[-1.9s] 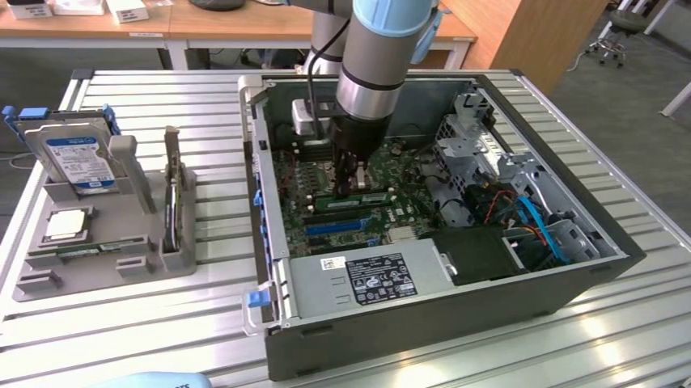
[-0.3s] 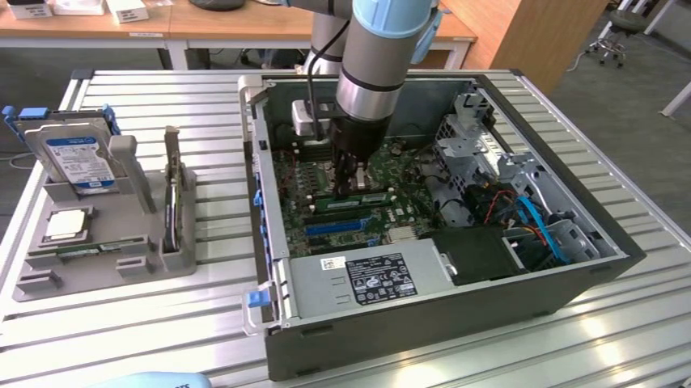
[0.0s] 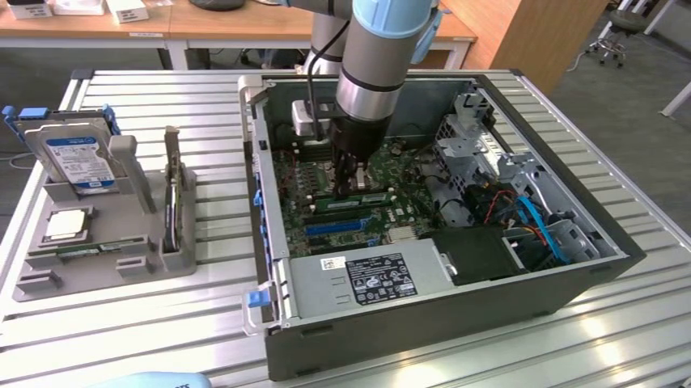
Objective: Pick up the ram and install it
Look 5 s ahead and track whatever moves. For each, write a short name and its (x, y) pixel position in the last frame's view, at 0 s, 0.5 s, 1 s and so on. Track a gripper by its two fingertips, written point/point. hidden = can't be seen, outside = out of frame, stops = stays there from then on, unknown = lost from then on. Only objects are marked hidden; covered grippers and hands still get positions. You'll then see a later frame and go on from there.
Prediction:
black robot gripper: (341, 198)/(340, 195) (341, 198)/(340, 195) (341, 198)/(340, 195) (341, 198)/(340, 195) (341, 196)/(340, 193) (342, 193)/(341, 189) (343, 190)/(342, 186) (344, 187)/(343, 184) (347, 187)/(346, 184) (350, 186)/(349, 183) (353, 186)/(352, 182)

